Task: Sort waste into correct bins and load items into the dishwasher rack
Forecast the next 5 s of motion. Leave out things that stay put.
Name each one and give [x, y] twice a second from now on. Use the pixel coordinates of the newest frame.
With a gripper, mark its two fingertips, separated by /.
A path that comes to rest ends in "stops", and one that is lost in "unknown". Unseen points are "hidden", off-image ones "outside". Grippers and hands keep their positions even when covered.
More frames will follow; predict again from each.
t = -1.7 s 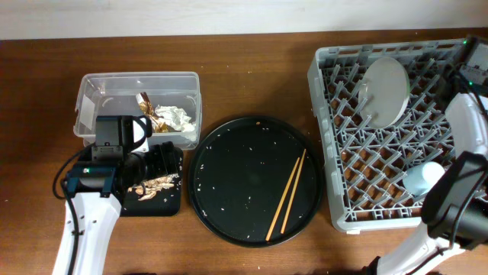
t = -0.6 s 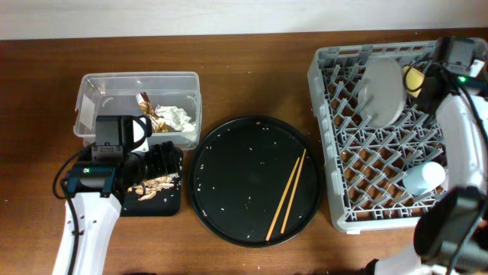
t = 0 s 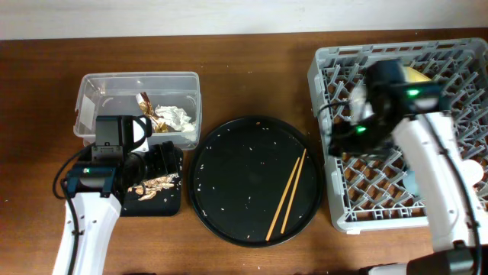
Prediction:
wooden chopstick: [294, 191] [294, 191] [294, 189] [297, 180] [359, 137] [354, 148] [349, 158] [345, 168] stops
wooden chopstick: [283, 199] [283, 199] [282, 199] [278, 199] [278, 199] [280, 199] [282, 200] [284, 201] [316, 181] [347, 162] [353, 160]
round black tray: [255, 181] [255, 181] [255, 181] [255, 183] [255, 183] [255, 183] [255, 183] [255, 183] [252, 192] [249, 201] [248, 205]
robot's right gripper: [326, 154]/[353, 157] [289, 204]/[305, 204] [290, 204]/[298, 205] [297, 195]/[298, 195] [360, 156]/[360, 156] [340, 166]/[358, 166] [283, 182]/[300, 180] [279, 199]/[295, 198] [278, 184]/[279, 184] [358, 139]/[359, 139] [346, 157]/[359, 156]

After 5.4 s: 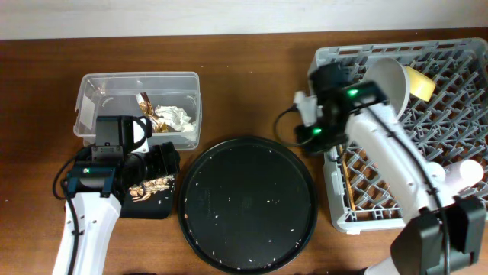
round black tray: [248, 205] [253, 197] [257, 188] [257, 179] stops
robot's left gripper: [147, 167]/[178, 157] [147, 167]/[178, 157] [147, 166]/[178, 157] [154, 159]/[187, 156] [165, 182]/[197, 184] [130, 194]/[174, 196] stops
robot's right gripper: [302, 149]/[303, 149] [270, 158]/[271, 157] [292, 129]/[292, 129] [301, 114]/[325, 110] [335, 136]/[363, 137] [341, 186]/[382, 181] [341, 186]/[382, 182] [338, 177]/[380, 167] [331, 170]/[370, 162] stops

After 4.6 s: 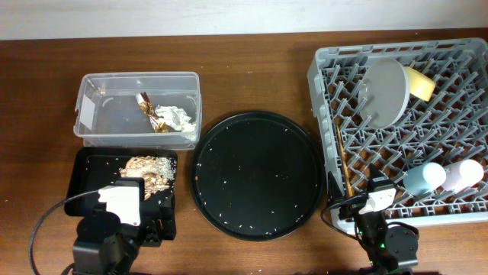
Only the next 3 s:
robot's left gripper: [129, 195]/[173, 196] [130, 207]/[173, 208] [126, 180]/[168, 179] [135, 173]/[176, 176] stops

